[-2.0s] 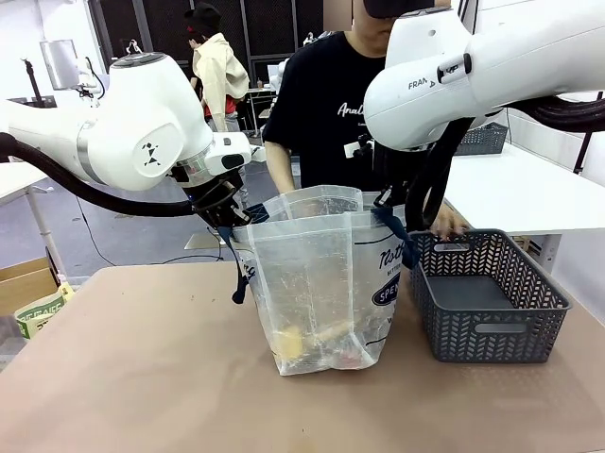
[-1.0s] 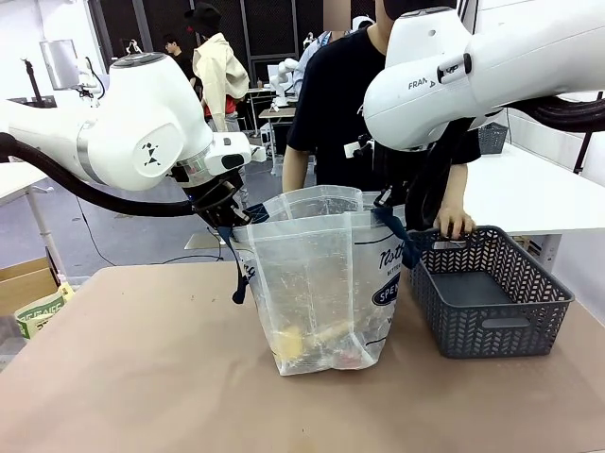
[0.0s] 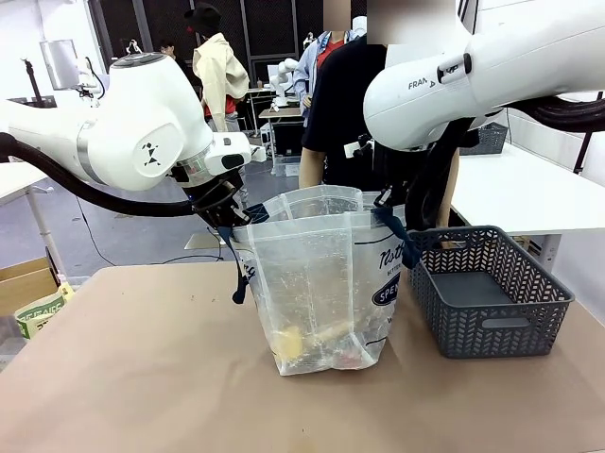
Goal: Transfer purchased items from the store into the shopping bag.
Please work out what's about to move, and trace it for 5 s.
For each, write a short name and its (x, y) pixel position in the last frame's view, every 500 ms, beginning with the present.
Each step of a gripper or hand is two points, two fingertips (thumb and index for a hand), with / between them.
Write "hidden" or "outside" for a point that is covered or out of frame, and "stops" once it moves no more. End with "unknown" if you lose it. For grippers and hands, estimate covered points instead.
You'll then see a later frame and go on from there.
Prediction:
translucent shopping bag with blue handles: (320, 281) (320, 281) (320, 281) (320, 281) (320, 281) (322, 275) (320, 267) (321, 264) (322, 264) (323, 257) (323, 257)
gray perforated plastic basket: (489, 291) (484, 283) (479, 276) (476, 243) (483, 200) (494, 177) (517, 175) (528, 176) (534, 176) stops
hand on the left: (319, 245)/(312, 260) (342, 239)/(341, 255) (366, 234)/(371, 249) (400, 206)/(407, 221) (421, 178)/(428, 193) (454, 169)/(464, 186) (492, 169)/(504, 185) (493, 171)/(502, 183) (485, 173)/(489, 182) (418, 231)/(417, 242) (399, 248)/(394, 261)
hand on the right: (436, 241)/(443, 250) (435, 234)/(445, 242) (435, 227)/(447, 234) (431, 201)/(442, 207) (433, 165)/(445, 170) (444, 152)/(455, 157) (464, 155)/(479, 158) (459, 160)/(472, 161) (447, 165)/(458, 164) outside outside
robot's left gripper: (240, 246)/(240, 246) (240, 246)/(240, 246) (240, 246)/(240, 246) (240, 246)/(240, 246) (240, 246)/(240, 246) (250, 238)/(249, 238) (266, 227)/(266, 227) (280, 226)/(279, 225) (287, 225)/(287, 225) (301, 220)/(301, 220) (301, 224)/(301, 224)
robot's right gripper: (399, 231)/(398, 232) (399, 231)/(398, 232) (399, 231)/(398, 232) (399, 231)/(398, 232) (399, 231)/(398, 232) (391, 229)/(391, 230) (378, 224)/(378, 224) (367, 220)/(366, 220) (362, 220)/(361, 220) (348, 215)/(347, 216) (346, 214)/(346, 214)

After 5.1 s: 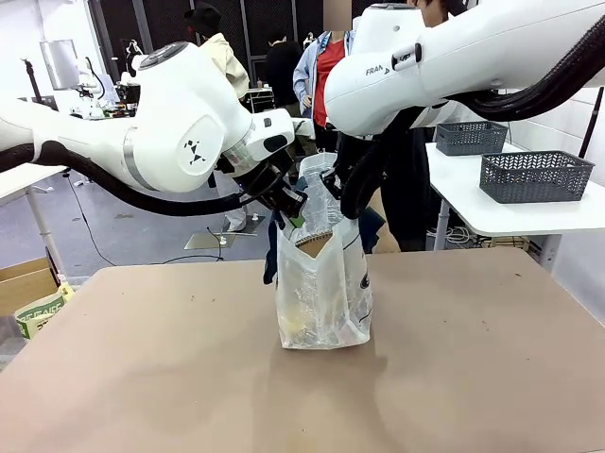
gray perforated plastic basket: (471, 138) (471, 138) (471, 138) (469, 140) (466, 147) (481, 153) (504, 158) stops
hand on the right: outside outside outside (433, 141)/(439, 135) (446, 147)/(451, 140) (465, 153)/(470, 145) (483, 158)/(489, 149) outside outside outside outside
robot's left gripper: (302, 224)/(301, 224) (320, 226)/(320, 226) (322, 219)/(322, 219) (328, 213)/(313, 207) (337, 216)/(309, 207) (336, 219)/(306, 214) (341, 216)/(313, 211) (343, 225)/(314, 218) (350, 213)/(320, 207) (338, 209)/(307, 204) (333, 204)/(302, 200)
robot's right gripper: (346, 215)/(345, 215) (338, 215)/(337, 215) (335, 215)/(334, 215) (334, 215)/(333, 215) (337, 214)/(336, 214) (337, 215)/(337, 215) (336, 216)/(335, 216) (333, 219)/(333, 219) (331, 220)/(331, 220) (329, 217)/(328, 216) (330, 224)/(330, 224)

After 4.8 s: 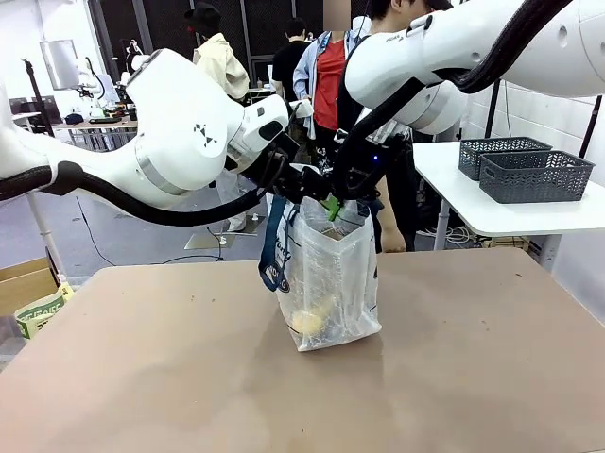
translucent shopping bag with blue handles: (326, 262) (327, 263) (327, 264) (326, 264) (324, 263) (323, 264) (322, 264) (321, 264) (321, 265) (319, 267) (317, 272)
hand on the left: (405, 244)/(400, 255) (407, 245)/(402, 255) (409, 245)/(405, 255) (410, 248)/(406, 259) (414, 251)/(409, 262) (417, 252)/(413, 263) (420, 253)/(415, 264) stops
robot's left gripper: (334, 207)/(304, 202) (331, 208)/(301, 201) (331, 211)/(302, 204) (339, 205)/(310, 201) (353, 207)/(324, 206) (333, 205)/(303, 198) (299, 187)/(265, 180) (287, 201)/(249, 198) (287, 215)/(246, 222) (297, 217)/(258, 227) (300, 215)/(260, 225)
robot's right gripper: (331, 220)/(330, 220) (332, 227)/(332, 227) (333, 229)/(332, 229) (336, 227)/(336, 226) (332, 224)/(331, 223) (332, 226)/(332, 226) (333, 227)/(332, 227) (333, 227)/(333, 227) (331, 228)/(331, 228) (330, 238)/(329, 238) (338, 233)/(337, 233)

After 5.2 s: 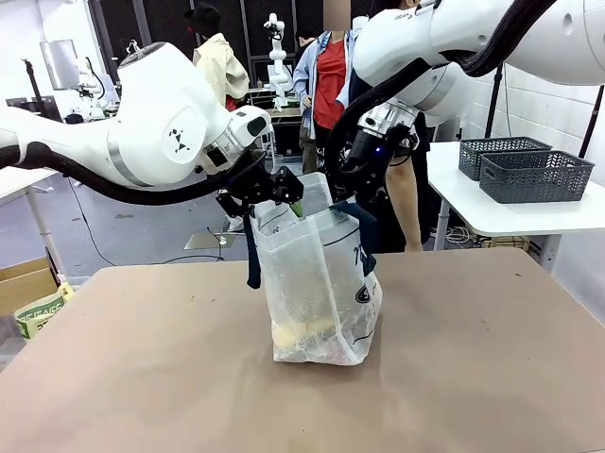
translucent shopping bag with blue handles: (317, 274) (317, 276) (320, 279) (322, 281) (324, 282) (326, 283) (325, 283) (324, 283) stops
robot's left gripper: (301, 215)/(262, 224) (316, 209)/(277, 218) (335, 212)/(300, 224) (337, 203)/(304, 218) (340, 202)/(308, 218) (344, 228)/(312, 237) (344, 232)/(314, 238) (337, 235)/(322, 238) (329, 234)/(328, 234) stops
robot's right gripper: (338, 230)/(337, 229) (338, 230)/(337, 230) (336, 227)/(335, 227) (337, 231)/(337, 231) (335, 232)/(335, 232) (332, 232)/(331, 231) (330, 232)/(329, 231) (330, 231)/(330, 231) (329, 231)/(329, 231) (336, 227)/(328, 225) (350, 209)/(323, 196)

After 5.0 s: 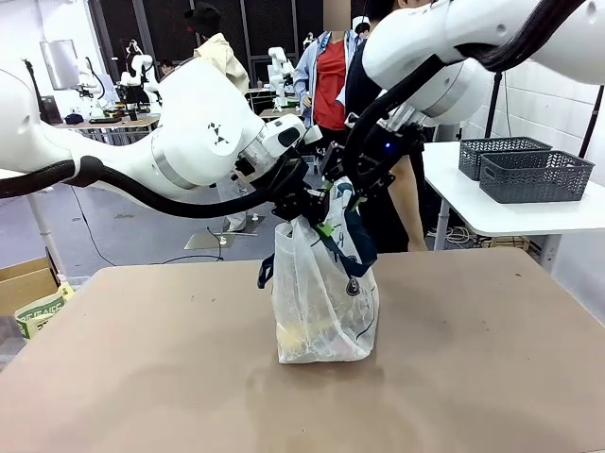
translucent shopping bag with blue handles: (324, 278) (323, 277) (323, 276) (323, 276) (313, 272) (261, 248) (200, 244) (156, 243) (140, 247) (131, 260) (73, 230)
robot's left gripper: (329, 235)/(328, 235) (325, 236)/(325, 236) (326, 235)/(326, 235) (327, 235)/(326, 235) (318, 231)/(317, 231) (280, 201)/(279, 201) (216, 185)/(215, 185) (159, 183)/(158, 183) (158, 193)/(157, 193) (156, 198)/(155, 198) (93, 170)/(92, 169)
robot's right gripper: (350, 209)/(323, 196) (399, 197)/(368, 190) (425, 183)/(409, 191) (420, 176)/(406, 186) stops

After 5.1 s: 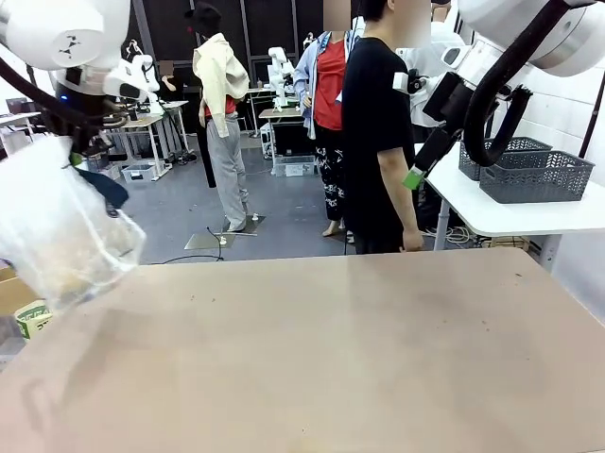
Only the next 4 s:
translucent shopping bag with blue handles: (59, 222) (52, 253) (60, 259) (68, 266) (75, 270) stops
robot's left gripper: (78, 165)/(78, 164) (82, 195)/(81, 195) (94, 212)/(94, 211) (93, 210)/(92, 209) (104, 210)/(91, 200) (126, 200)/(98, 183) (129, 200)/(96, 179) (150, 198)/(120, 182) (188, 183)/(171, 175)

